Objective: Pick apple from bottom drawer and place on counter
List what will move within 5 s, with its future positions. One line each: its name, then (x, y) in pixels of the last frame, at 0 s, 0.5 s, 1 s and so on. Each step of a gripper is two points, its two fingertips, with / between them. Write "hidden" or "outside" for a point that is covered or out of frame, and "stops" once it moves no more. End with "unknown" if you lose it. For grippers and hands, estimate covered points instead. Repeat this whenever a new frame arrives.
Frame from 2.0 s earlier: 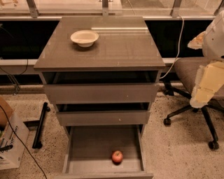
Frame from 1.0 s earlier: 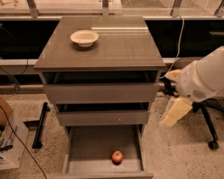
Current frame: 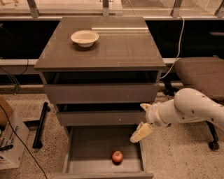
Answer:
robot gripper with yellow fingers: (132, 141)/(141, 105) (131, 142)/(140, 107) (129, 144)/(137, 111) (126, 151)/(135, 119) (123, 156)/(132, 126) (121, 161)/(129, 133) (119, 164)/(126, 137) (118, 163)/(126, 138) (116, 163)/(124, 140) (114, 162)/(121, 142) (111, 161)/(118, 145)

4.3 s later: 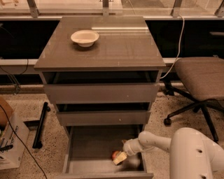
red apple: (117, 157) (117, 157) (118, 156) (119, 154) (120, 153) (126, 146) (131, 146) (133, 142) (133, 127) (134, 115) (130, 103)
robot gripper with yellow fingers: (114, 163)/(122, 141) (112, 161)/(119, 144) (112, 160)/(119, 146) (114, 158)/(119, 146) (115, 157)/(120, 146) (121, 152)/(124, 139) (127, 154)/(127, 138) (130, 153)/(126, 133) (130, 140)/(124, 117) (130, 128)/(123, 105) (127, 116)/(120, 94)

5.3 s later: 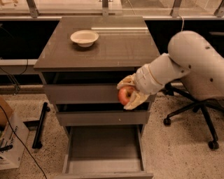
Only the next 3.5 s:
red apple: (128, 96) (123, 80) (118, 59) (113, 48) (112, 43) (113, 44) (115, 45) (115, 46)
robot gripper with yellow fingers: (125, 108)/(118, 87) (120, 91)/(113, 72) (114, 71)/(109, 51) (108, 58)/(105, 39) (105, 50)/(107, 32) (107, 49)/(110, 33) (108, 50)/(112, 36) (108, 50)/(112, 36)

